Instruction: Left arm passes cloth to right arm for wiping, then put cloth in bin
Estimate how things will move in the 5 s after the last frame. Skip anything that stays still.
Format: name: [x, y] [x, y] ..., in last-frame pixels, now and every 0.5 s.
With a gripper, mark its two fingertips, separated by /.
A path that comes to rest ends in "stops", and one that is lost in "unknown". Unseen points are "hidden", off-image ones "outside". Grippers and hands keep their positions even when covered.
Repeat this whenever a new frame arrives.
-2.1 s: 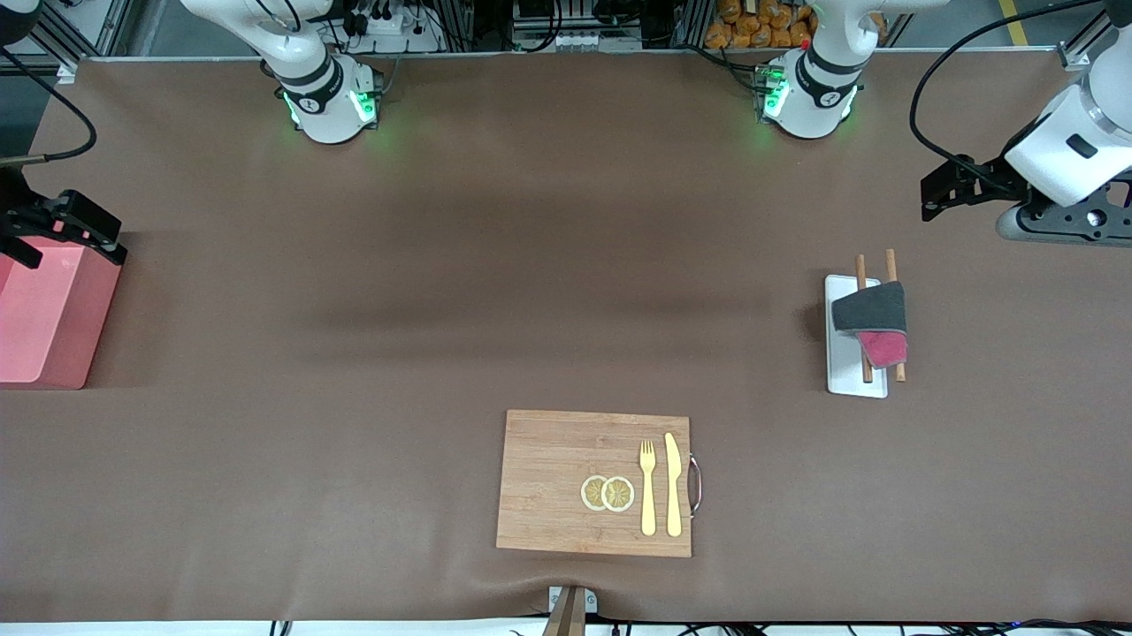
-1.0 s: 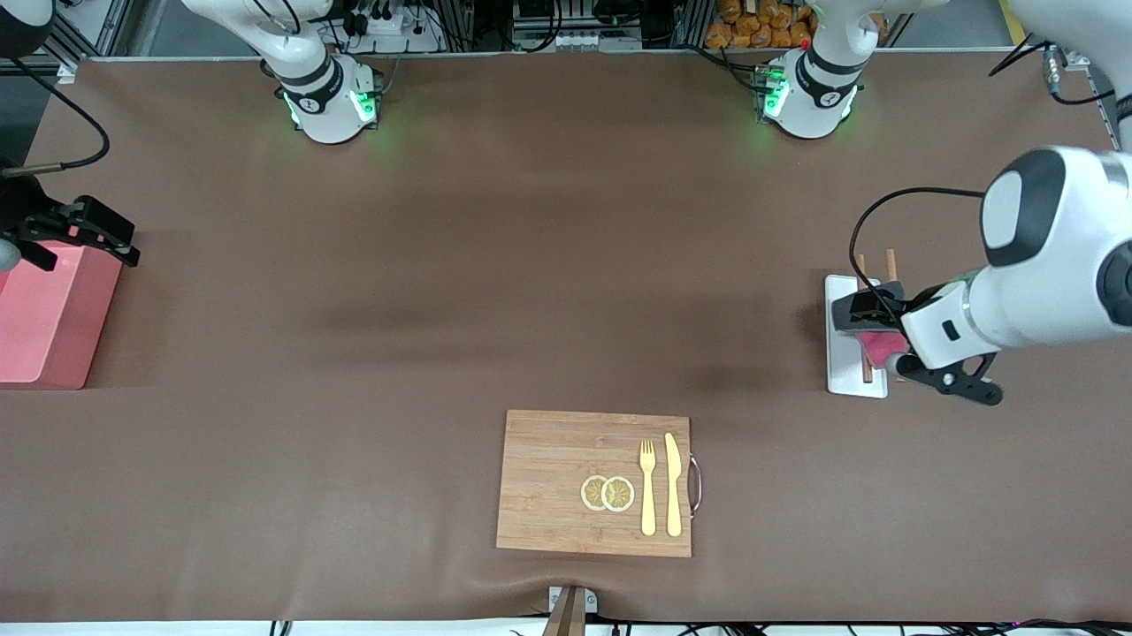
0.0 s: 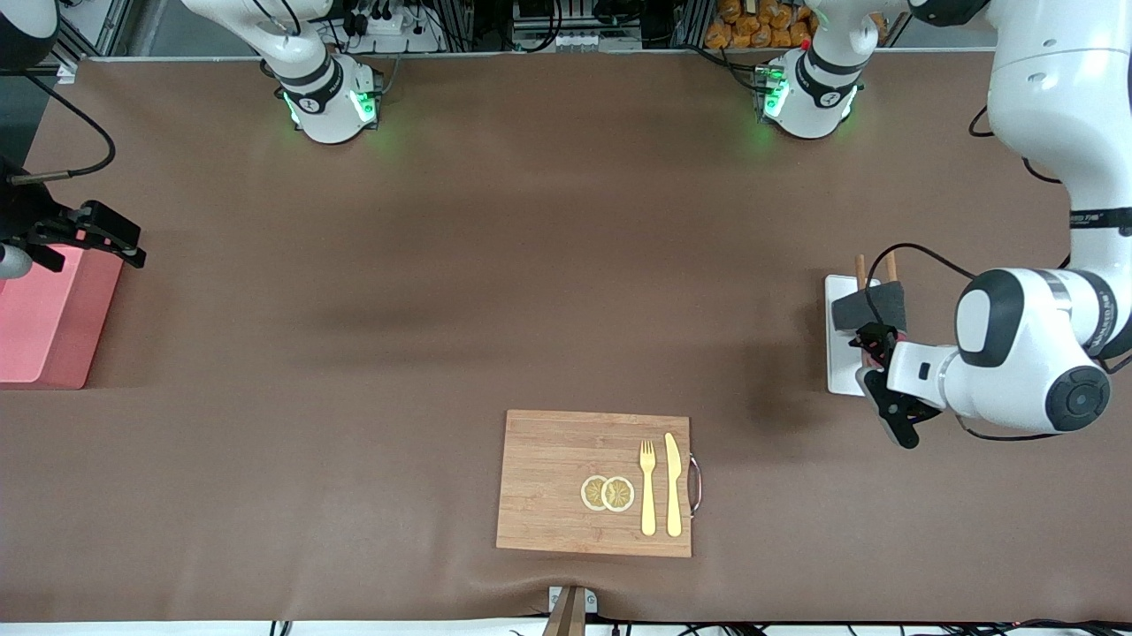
grey and pink cloth: [872, 320] [872, 320] [872, 320] [872, 320] [870, 317] [870, 317] [891, 342] [838, 312] [720, 297] [591, 311] [517, 310]
robot's left gripper: [854, 344]/[880, 388] [849, 351]/[878, 392] [851, 348]/[881, 388] [855, 342]/[878, 369] [864, 351]/[869, 356] [868, 354]/[869, 354] [908, 336]/[909, 336] [884, 289]/[885, 290] [725, 284]/[726, 284] [589, 292]/[590, 293] [498, 290]/[499, 290]
robot's right gripper: [59, 263]/[135, 259] [60, 264]/[136, 260] [62, 266]/[138, 262] [63, 265]/[138, 261] [60, 264]/[135, 262] [63, 266]/[137, 263] [66, 268]/[140, 265] [92, 256]/[161, 256] [205, 220]/[256, 238] [333, 220]/[371, 256] [407, 263]/[432, 309]

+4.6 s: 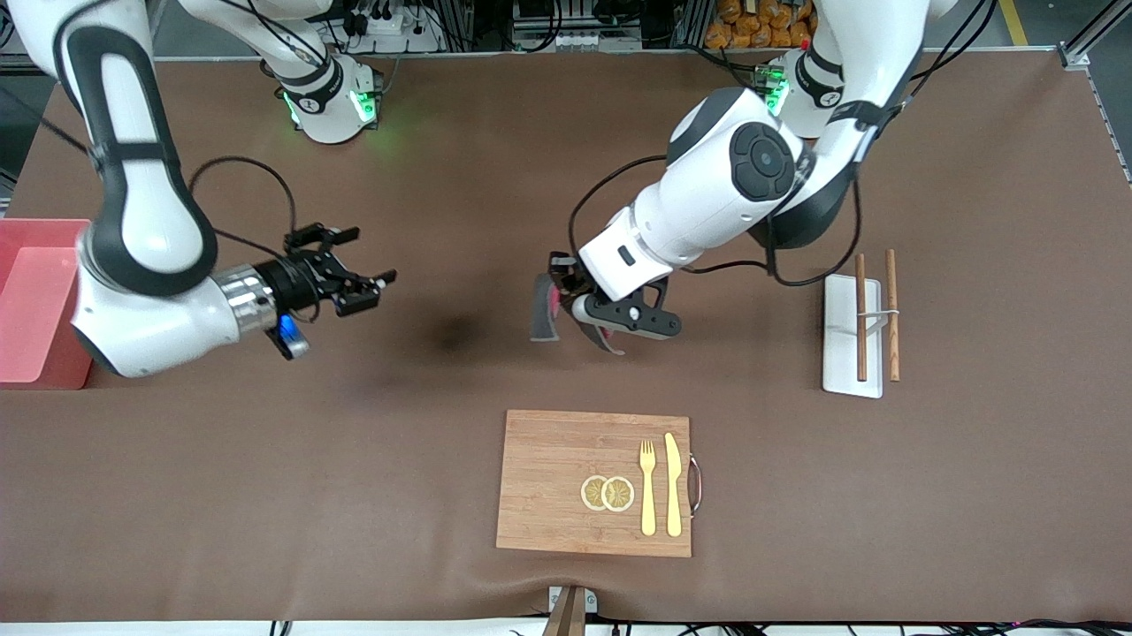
grey and pink cloth: [564, 313] [497, 309] [493, 313] [486, 313] [471, 316] [443, 323] [362, 339] [256, 350] [270, 349] [284, 348] [356, 344]
robot's left gripper: [560, 296]/[561, 296] [480, 283]/[481, 284] [470, 291]/[471, 291] [469, 290]/[470, 290] [473, 311]/[514, 320] [693, 431]/[740, 416] [835, 424]/[885, 402] [908, 358]/[969, 343] [946, 289]/[1017, 282] [977, 212]/[1057, 218] [976, 211]/[1058, 221]
robot's right gripper: [358, 231]/[392, 270] [434, 272]/[456, 321] [481, 270]/[500, 316] [497, 291]/[499, 297] [480, 301]/[481, 303] [442, 310]/[444, 311] [350, 334]/[352, 335] [205, 343]/[207, 343] [106, 338]/[108, 338] [199, 350]/[201, 350] [341, 337]/[343, 338]

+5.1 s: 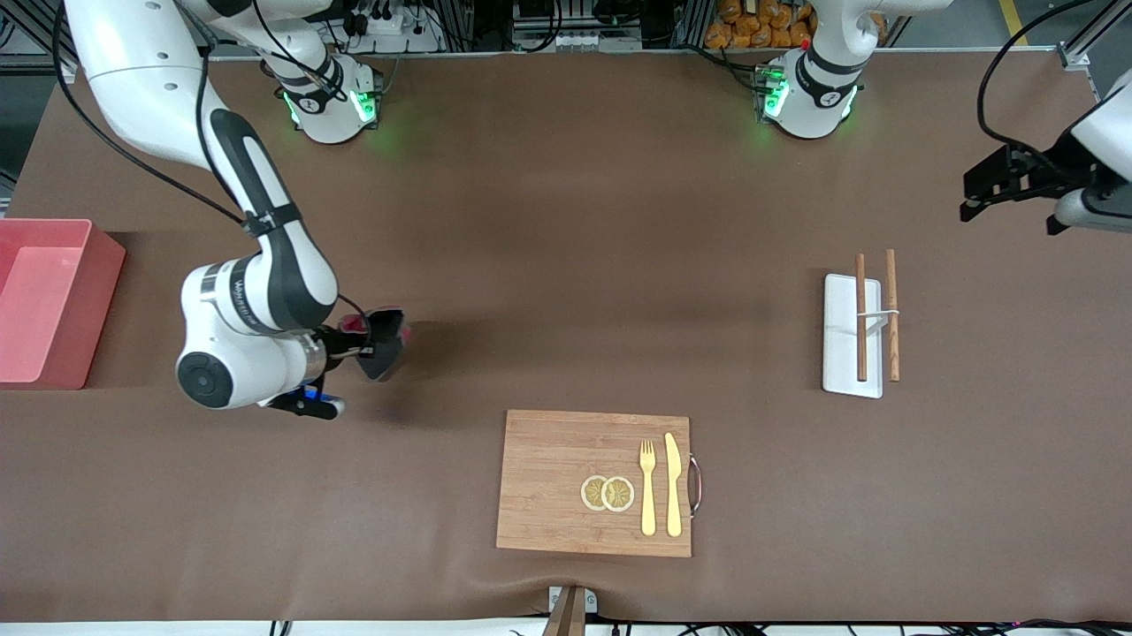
grey and pink cloth: [377, 343] [348, 346] [196, 341] [128, 337] [66, 332] [14, 327] [24, 315] [26, 313] hidden hidden hidden
robot's left gripper: [966, 216]/[1046, 228] [929, 215]/[1007, 230] [925, 215]/[1003, 230] [933, 216]/[1012, 230] [934, 216]/[1012, 230] [923, 218]/[1001, 233] [928, 220]/[1003, 232] [934, 239]/[1007, 249] [949, 222]/[1029, 234] [950, 195]/[1031, 204] [969, 196]/[1050, 204]
robot's right gripper: [357, 335]/[359, 335] [336, 341]/[338, 341] [170, 347]/[172, 346] [5, 317]/[8, 315] outside outside outside outside [25, 364]/[84, 330] [103, 327]/[167, 311] [93, 270]/[163, 267]

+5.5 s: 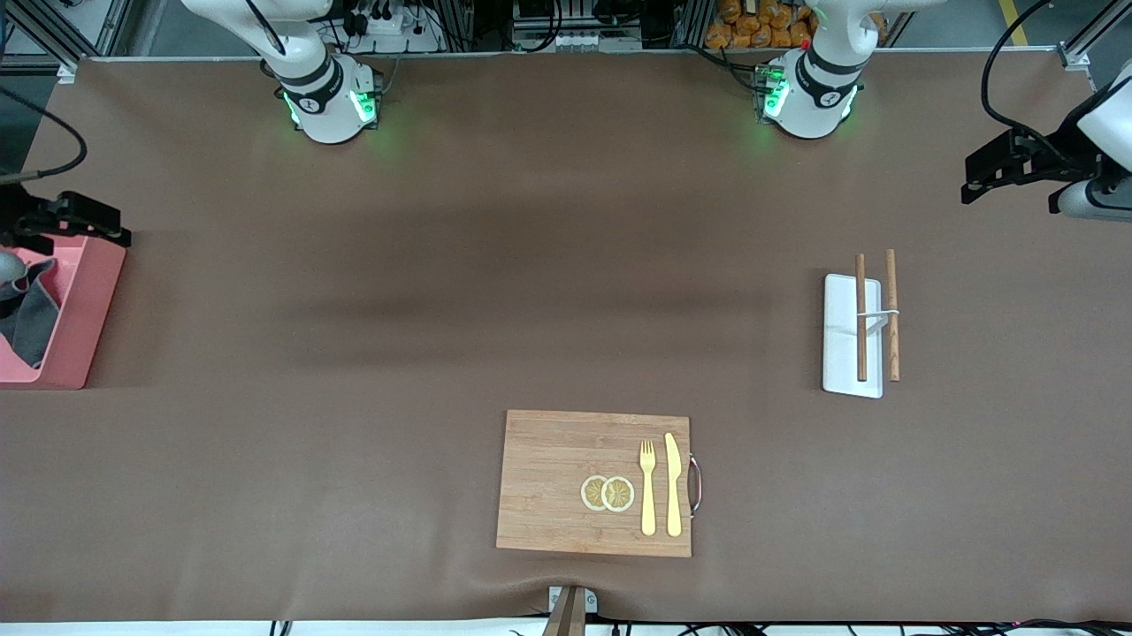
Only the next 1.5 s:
robot's left gripper: [966, 198]/[1046, 206] [963, 211]/[1043, 216] [957, 225]/[1035, 227] [957, 225]/[1035, 227]
robot's right gripper: [49, 247]/[121, 238] [43, 241]/[117, 236] [45, 276]/[119, 272] [40, 278]/[115, 274]

